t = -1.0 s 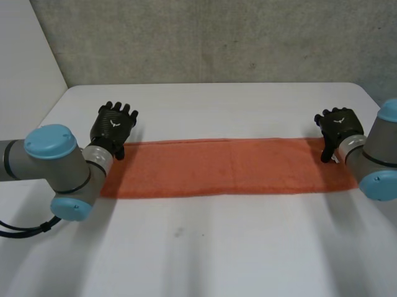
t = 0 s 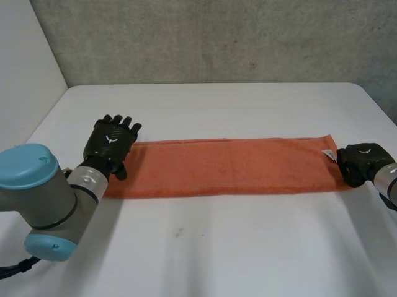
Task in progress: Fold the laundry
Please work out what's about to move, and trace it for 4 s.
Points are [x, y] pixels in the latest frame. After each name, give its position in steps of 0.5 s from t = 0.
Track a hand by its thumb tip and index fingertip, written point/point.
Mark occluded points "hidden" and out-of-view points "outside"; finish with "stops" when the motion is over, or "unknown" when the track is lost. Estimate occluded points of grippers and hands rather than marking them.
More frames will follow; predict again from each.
orange towel: [227, 167] [227, 167] [227, 167] [227, 167] [228, 166] [227, 168] [225, 173] [225, 173] [217, 173]
left hand: [122, 178]/[138, 125] [122, 179]/[138, 126] [122, 179]/[138, 127] [122, 180]/[139, 127] [121, 180]/[138, 127] [128, 180]/[144, 125] [145, 177]/[163, 121] [170, 187]/[183, 146] [157, 202]/[170, 161]
right hand: [350, 184]/[339, 161] [362, 184]/[355, 165] [345, 184]/[337, 165] [344, 181]/[341, 171] [266, 170]/[251, 150] [241, 178]/[220, 145] [296, 212]/[277, 166] [295, 210]/[277, 165] [283, 177]/[269, 148]

